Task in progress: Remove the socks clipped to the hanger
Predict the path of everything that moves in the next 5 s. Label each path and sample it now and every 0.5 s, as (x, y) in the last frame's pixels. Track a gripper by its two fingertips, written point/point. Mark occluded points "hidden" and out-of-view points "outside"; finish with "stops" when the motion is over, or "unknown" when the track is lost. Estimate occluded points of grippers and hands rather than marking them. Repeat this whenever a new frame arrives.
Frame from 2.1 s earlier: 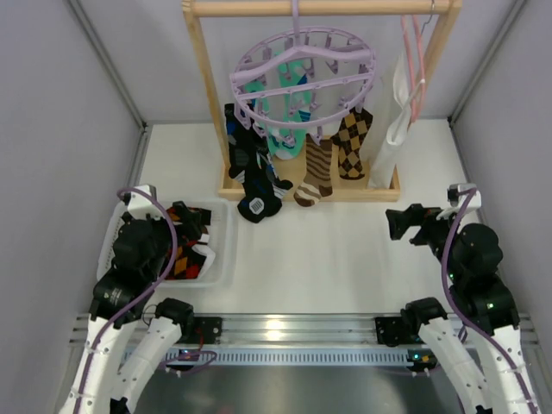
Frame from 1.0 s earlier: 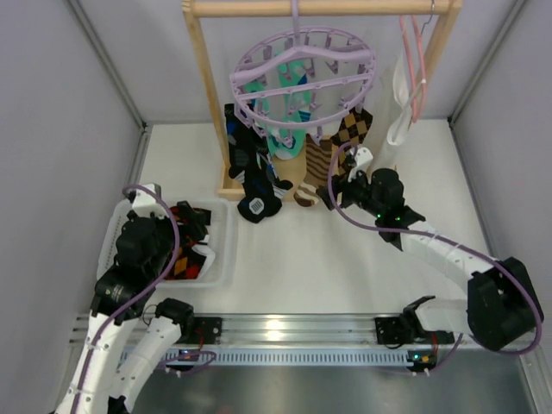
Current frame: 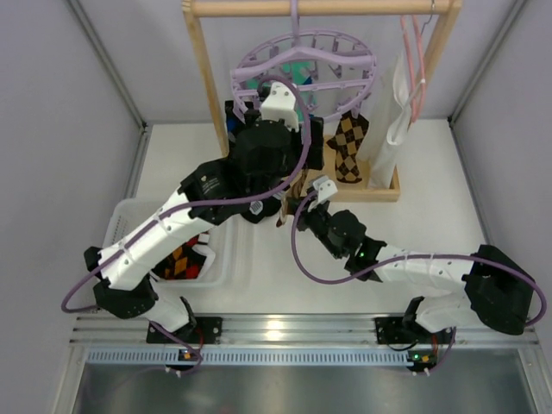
brown striped sock: (295, 185) (294, 185) (293, 186) (292, 187) (297, 203) (294, 229) (256, 232) (179, 246) (194, 255) stops
robot's left gripper: (280, 134)/(321, 140) (279, 127)/(311, 130) (290, 135)/(319, 136) (296, 133)/(319, 135) (302, 132)/(309, 132) (288, 137)/(323, 140) (157, 160)/(197, 150) (110, 174)/(151, 158) (143, 177)/(184, 171) (182, 200)/(219, 203) (189, 204)/(225, 209)
robot's right gripper: (287, 197)/(288, 197) (285, 198)/(286, 198) (284, 198)/(285, 197) (281, 200)/(281, 199) (282, 202)/(283, 202) (304, 217)/(305, 217) (256, 219)/(256, 219) (179, 243)/(182, 237) (252, 236)/(269, 213) (343, 185)/(370, 176) (341, 167)/(363, 159)

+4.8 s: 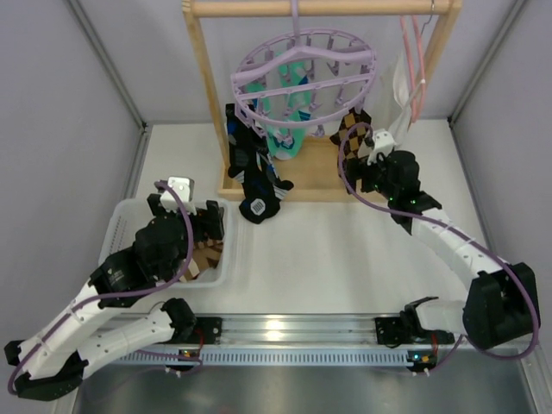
brown argyle sock: (350, 143) (343, 145) (329, 156) (294, 173) hidden (272, 177) hidden hidden (271, 219) (264, 228) (209, 234)
black sock with blue marks: (256, 173) (256, 173) (256, 173) (250, 166) (246, 162) (242, 160) (241, 159) (241, 158) (242, 156) (237, 160) (239, 163)
black sock with blue marks: (247, 152) (247, 152) (247, 150) (251, 140) (251, 136) (250, 133) (251, 130) (252, 129) (253, 129) (251, 133) (253, 142)
mint green sock: (268, 119) (268, 119) (268, 118) (276, 108) (278, 104) (276, 108) (279, 106) (280, 105) (281, 104) (290, 110) (282, 113)
mint green sock: (294, 109) (294, 109) (295, 110) (312, 108) (318, 107) (320, 109) (324, 110) (326, 110) (326, 109) (326, 119) (318, 118)
purple round clip hanger: (304, 79) (304, 80) (304, 81) (301, 82) (298, 83) (295, 86) (293, 87) (293, 84) (295, 83) (294, 87) (299, 85)
robot's left gripper: (186, 204)/(222, 208) (189, 204)/(225, 208) (188, 160)/(225, 157) (276, 120)/(318, 126) (267, 118)/(306, 123) (276, 134)/(316, 140) (268, 127)/(302, 130) (281, 126)/(291, 127) (283, 127)/(301, 129) (214, 155)/(254, 156) (112, 179)/(155, 163)
robot's right gripper: (343, 174)/(367, 166) (340, 155)/(342, 154) (320, 176)/(321, 176) (288, 192)/(289, 192) (265, 190)/(265, 190) (254, 188)/(255, 188) (248, 194)/(249, 194) (246, 195)/(247, 195) (271, 221)/(272, 220) (280, 221)/(281, 220) (194, 211)/(195, 210)

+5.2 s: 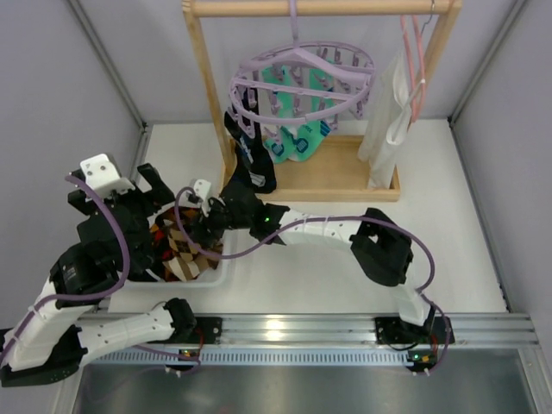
black sock with blue marks: (241, 164) (241, 167) (241, 167) (249, 169) (272, 176) (293, 199) (296, 209) (295, 211) (293, 214) (294, 230) (294, 247)
black sock with blue marks: (254, 146) (251, 146) (252, 147) (252, 144) (251, 143) (259, 152) (265, 153) (269, 152) stops
mint green sock: (314, 117) (310, 115) (311, 115) (315, 117) (314, 117) (298, 108) (291, 105) (288, 104) stops
purple round clip hanger: (302, 85) (302, 84) (302, 84) (304, 85) (305, 85) (309, 79) (311, 76) stops
robot's left gripper: (112, 185)/(154, 169) (163, 182)/(203, 180) (176, 199)/(214, 202) (181, 199)/(219, 203) (193, 193)/(229, 197) (236, 152)/(275, 151) (280, 147)/(317, 148) (281, 140)/(314, 140) (282, 132)/(306, 131) (295, 134)/(305, 134) (289, 135)/(313, 136)
robot's right gripper: (187, 239)/(194, 222) (259, 200)/(278, 181) (265, 192)/(285, 175) (246, 166)/(247, 164) (270, 184)/(271, 183) (291, 212)/(292, 212) (298, 211)/(298, 211) (295, 215)/(296, 214) (293, 219)/(293, 218) (290, 222)/(290, 222) (299, 233)/(299, 232)

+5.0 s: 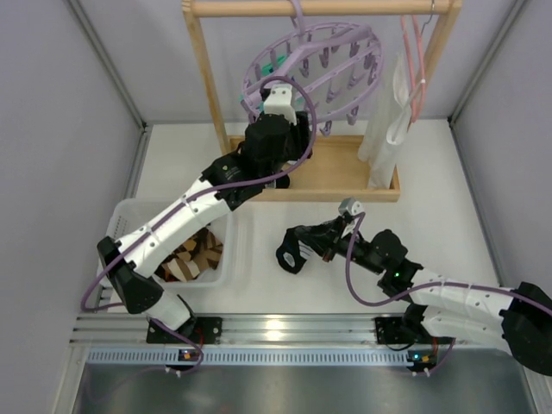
black sock with blue marks: (294, 248) (277, 235) (214, 217) (191, 245) (190, 241) stops
black sock with blue marks: (273, 150) (264, 151) (253, 153) (253, 153) (254, 149) (254, 148) (254, 148) (254, 148) (255, 148) (263, 156) (292, 176)
mint green sock: (278, 114) (271, 120) (268, 123) (269, 120) (270, 118) (269, 118) (269, 118) (269, 118) (269, 118) (271, 117) (276, 129)
mint green sock: (285, 102) (289, 113) (294, 115) (299, 116) (303, 116) (304, 116) (304, 116) (304, 116) (304, 116) (302, 116) (284, 122)
purple round clip hanger: (312, 74) (304, 79) (306, 80) (303, 83) (303, 84) (302, 85) (302, 85) (303, 84) (304, 84) (301, 85) (310, 80)
robot's left gripper: (292, 134)/(311, 135) (215, 156)/(253, 153) (123, 185)/(163, 172) (105, 203)/(142, 185) (117, 209)/(153, 191) (159, 198)/(193, 188) (224, 172)/(253, 172) (237, 164)/(260, 168) (248, 152)/(254, 153) (270, 163)/(271, 163) (303, 195)/(304, 195)
robot's right gripper: (298, 233)/(299, 232) (287, 220)/(288, 219) (183, 205)/(183, 204) (175, 269)/(177, 265) (181, 270)/(191, 246) (240, 248)/(254, 222) (313, 238)/(333, 213) (322, 255)/(338, 226) (317, 260)/(331, 230) (329, 227)/(353, 211) (349, 185)/(377, 174)

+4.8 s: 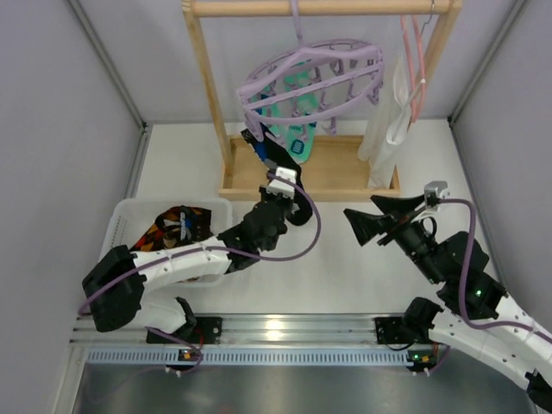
black sock with blue marks: (280, 173) (311, 181) (315, 186) (321, 186) (323, 188) (325, 188) (310, 198) (256, 192) (165, 198) (149, 221) (173, 239)
mint green sock: (278, 122) (273, 139) (266, 156) (265, 157) (265, 158) (266, 158) (267, 159) (284, 162) (286, 161) (288, 164) (283, 161)
mint green sock: (301, 114) (258, 135) (254, 140) (254, 139) (254, 140) (254, 141) (255, 144) (261, 146) (260, 141) (258, 143) (256, 137)
purple round clip hanger: (310, 83) (308, 76) (307, 72) (305, 71) (305, 71) (307, 71) (311, 73) (326, 72) (321, 72) stops
robot's left gripper: (286, 183)/(287, 183) (312, 202)/(313, 202) (328, 195)/(329, 195) (338, 191)/(339, 191) (340, 194)/(341, 194) (342, 194)/(343, 194) (319, 208)/(320, 209) (261, 190)/(262, 190) (181, 187)/(182, 187) (159, 210)/(160, 209) (190, 249)/(191, 248)
robot's right gripper: (346, 208)/(371, 195) (332, 160)/(361, 152) (299, 152)/(325, 142) (305, 142)/(328, 132) (307, 134)/(326, 127) (318, 129)/(325, 127) (320, 128)/(328, 126) (347, 128)/(362, 125) (340, 151)/(378, 142) (347, 170)/(383, 159) (343, 181)/(377, 169)

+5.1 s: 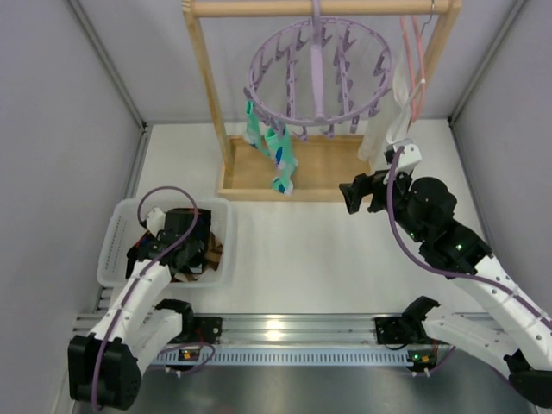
mint green sock: (282, 160) (281, 160) (281, 160) (281, 160) (281, 159) (288, 156) (321, 167) (338, 174) (345, 177) stops
mint green sock: (256, 136) (256, 136) (256, 136) (256, 136) (256, 136) (256, 135) (263, 145) (274, 156) (281, 164) stops
robot's left gripper: (190, 248)/(191, 248) (172, 244)/(192, 221) (173, 214)/(197, 198) (252, 194)/(275, 199) (268, 180)/(291, 188) (291, 172)/(291, 172) (333, 185)/(333, 185) (348, 197)/(348, 197) (354, 195)/(354, 195) stops
robot's right gripper: (342, 184)/(375, 172) (333, 190)/(364, 178) (330, 191)/(360, 179) (328, 204)/(356, 191) (327, 213)/(352, 199) (334, 211)/(358, 195) (373, 172)/(405, 164) (344, 137)/(375, 129) (320, 136)/(343, 127) (325, 137)/(345, 129) (329, 134)/(342, 129)

